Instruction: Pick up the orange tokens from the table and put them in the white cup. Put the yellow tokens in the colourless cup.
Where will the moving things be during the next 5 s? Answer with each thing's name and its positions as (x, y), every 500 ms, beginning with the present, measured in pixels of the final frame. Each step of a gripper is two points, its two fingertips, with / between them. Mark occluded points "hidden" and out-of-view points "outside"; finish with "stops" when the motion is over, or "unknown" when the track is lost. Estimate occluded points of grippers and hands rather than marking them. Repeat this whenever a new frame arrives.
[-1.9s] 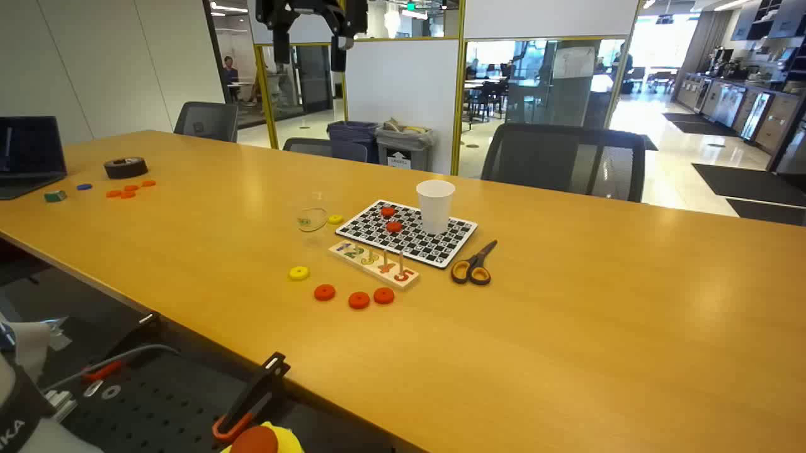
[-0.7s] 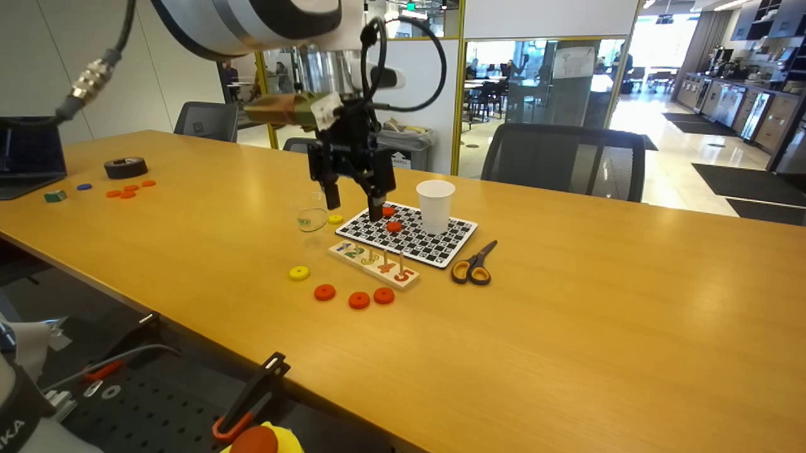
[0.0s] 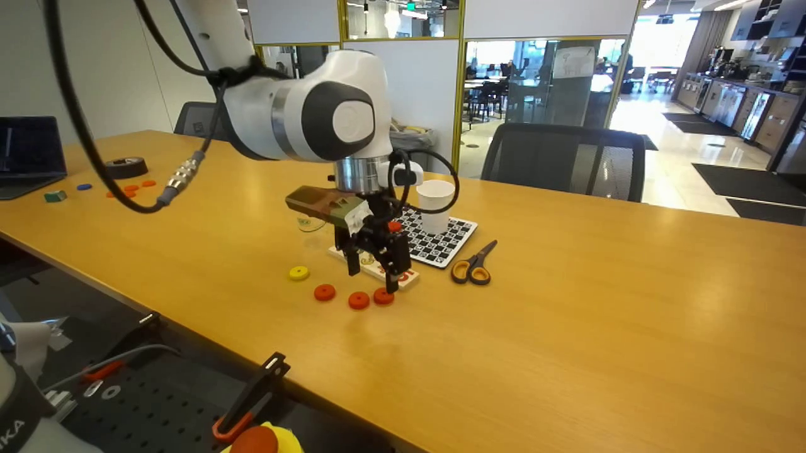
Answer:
orange token: (384, 296) (384, 296) (384, 296) (384, 296) (385, 298) (387, 301) (412, 253) (418, 207) (427, 174) (439, 180) hidden
gripper: (392, 291)/(356, 275) (401, 301)/(371, 280) (402, 304)/(374, 279) (399, 306)/(372, 281) (397, 307)/(376, 287) (396, 306)/(384, 295) (423, 258)/(409, 251) (423, 183)/(411, 178) (438, 178)/(427, 173) (449, 183)/(437, 178) (451, 183)/(427, 175)

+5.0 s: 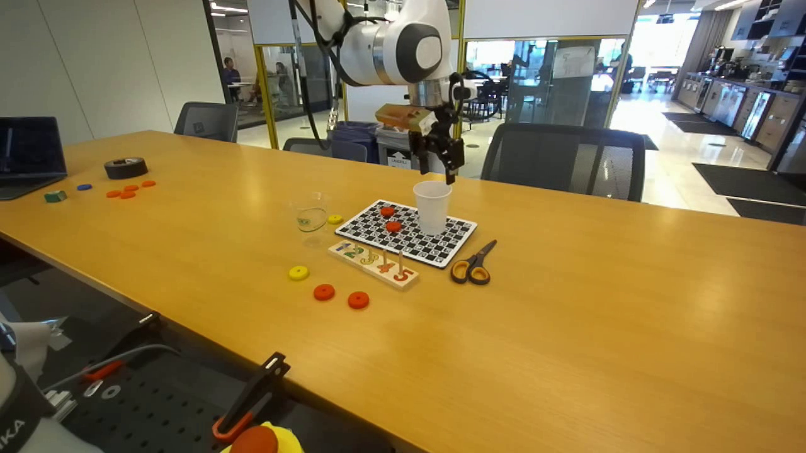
orange token: (394, 226) (394, 226) (394, 226) (394, 226) (394, 226) (394, 226) (394, 225) (394, 216) (395, 200) (406, 165) (423, 177)
gripper: (451, 183)/(427, 175) (421, 171)/(394, 162) (384, 191)/(361, 177) (384, 222)/(369, 205) (397, 235)/(385, 217) (400, 236)/(390, 219) (402, 236)/(395, 222) (401, 232)/(397, 225) (402, 206)/(397, 199) (415, 166)/(408, 159) (436, 182)/(427, 177)

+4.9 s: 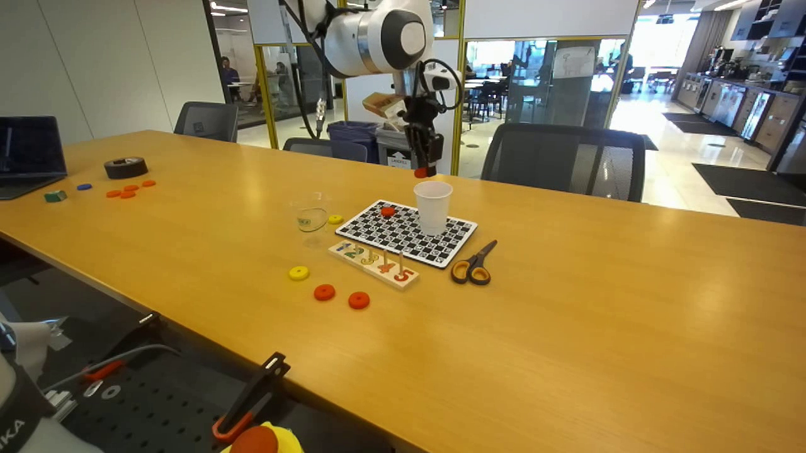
orange token: (422, 172) (424, 189) hidden hidden hidden hidden hidden hidden hidden hidden hidden
gripper: (433, 176)/(425, 171) (436, 192)/(427, 188) (442, 191)/(426, 184) (430, 170)/(410, 162) (377, 184)/(359, 173) (380, 209)/(367, 196) (389, 214)/(376, 201) (396, 214)/(383, 200) (398, 218)/(385, 205) stops

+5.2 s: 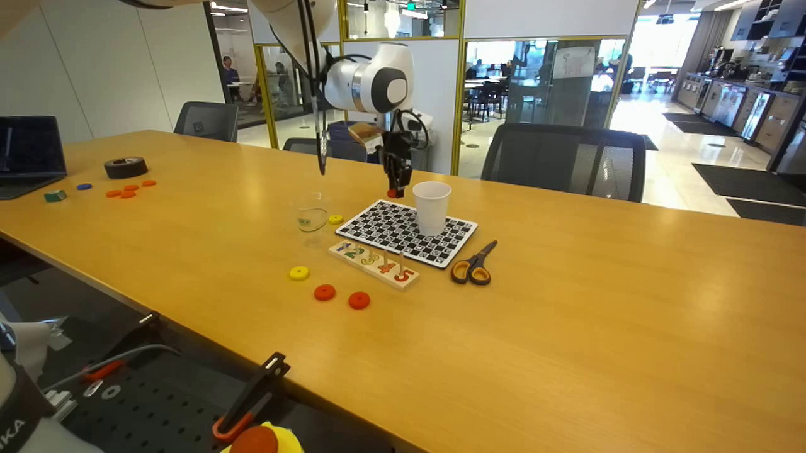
orange token: (394, 193) (427, 167) hidden hidden hidden hidden hidden hidden hidden hidden hidden
gripper: (400, 198)/(394, 192) (436, 166)/(428, 162) (444, 184)/(435, 181) (448, 197)/(432, 191) (451, 195)/(429, 188) (422, 216)/(390, 207) (400, 264)/(361, 252) (384, 286)/(348, 270) (386, 301)/(352, 282) (388, 308)/(356, 287) (381, 314)/(350, 293)

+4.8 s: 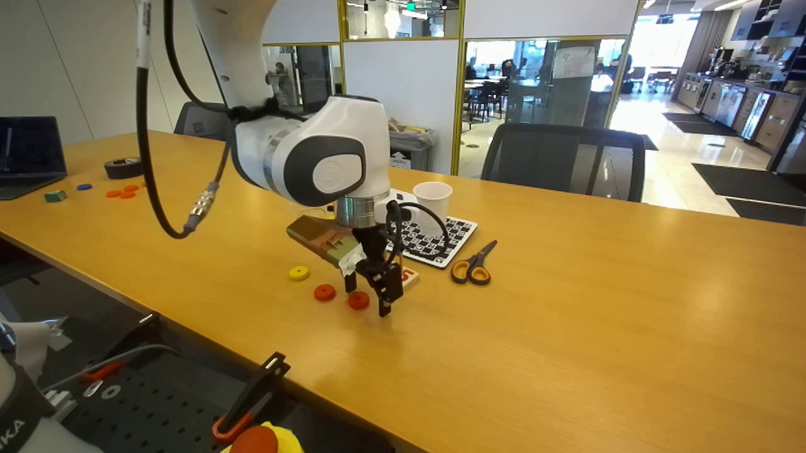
orange token: (359, 299) (367, 290) (375, 281) (393, 241) (413, 182) (423, 178) hidden hidden hidden hidden hidden
gripper: (383, 313)/(352, 292) (377, 313)/(352, 296) (372, 308)/(359, 298) (405, 246)/(391, 239) (423, 177)/(408, 172) (434, 181)/(420, 178) (443, 187)/(424, 182) (444, 187)/(414, 179) (414, 203)/(380, 194) (375, 257)/(340, 243) (351, 284)/(316, 268)

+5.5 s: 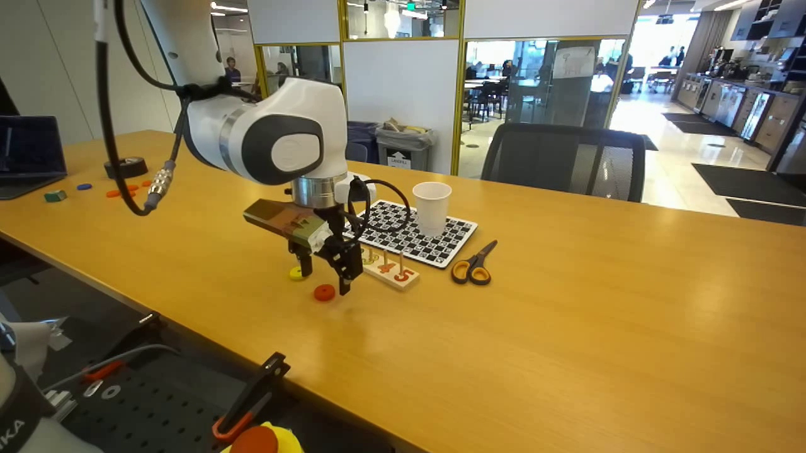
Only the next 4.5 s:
orange token: (325, 292) (325, 292) (325, 292) (334, 275) (361, 225) (398, 170) (414, 174) (424, 180) hidden hidden
gripper: (344, 291)/(308, 275) (343, 295)/(307, 280) (339, 298)/(311, 286) (336, 296)/(320, 289) (371, 227)/(354, 224) (407, 170)/(391, 169) (428, 176)/(413, 175) (436, 184)/(421, 182) (437, 181)/(406, 179) (394, 193)/(360, 190)

